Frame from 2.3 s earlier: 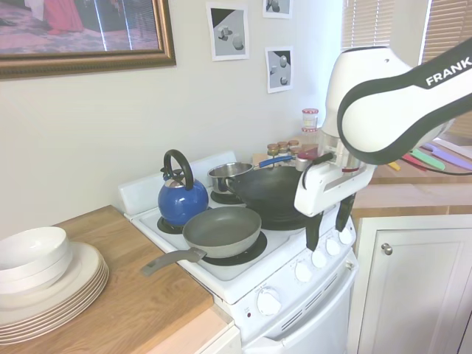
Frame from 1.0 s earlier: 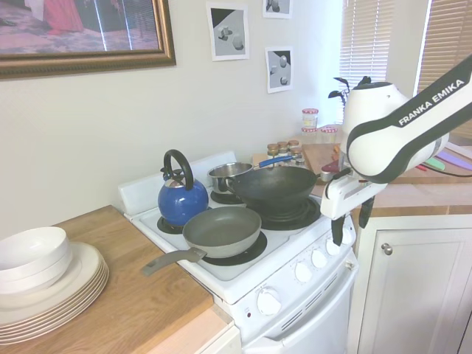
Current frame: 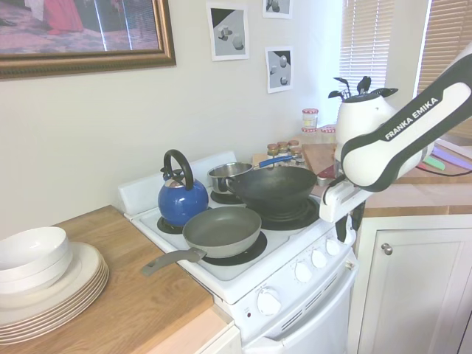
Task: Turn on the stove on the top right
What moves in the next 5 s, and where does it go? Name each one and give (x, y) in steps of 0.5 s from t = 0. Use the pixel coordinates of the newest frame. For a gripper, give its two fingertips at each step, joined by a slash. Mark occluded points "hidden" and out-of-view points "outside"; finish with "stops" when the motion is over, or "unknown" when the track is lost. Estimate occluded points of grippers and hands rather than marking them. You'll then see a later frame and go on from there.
gripper: (355, 229)/(342, 239) (349, 233)/(345, 236) (347, 238)/(347, 239) (343, 242)/(343, 242) (341, 241)/(341, 241) (337, 239)/(337, 239) (335, 242)/(335, 242) (334, 240)/(334, 240) (333, 234)/(333, 234) (336, 239)/(336, 239) (335, 241)/(335, 241)

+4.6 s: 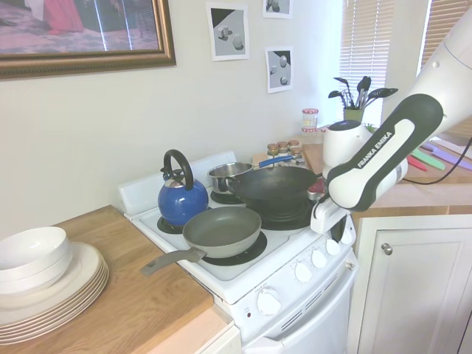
gripper: (336, 240)/(336, 240) (334, 241)/(334, 241) (329, 244)/(329, 244) (331, 251)/(331, 251) (332, 254)/(332, 254) (333, 254)/(333, 254) (330, 256)/(330, 256) (337, 259)/(337, 259) (338, 255)/(338, 255) (341, 251)/(337, 254) (347, 248)/(336, 258)

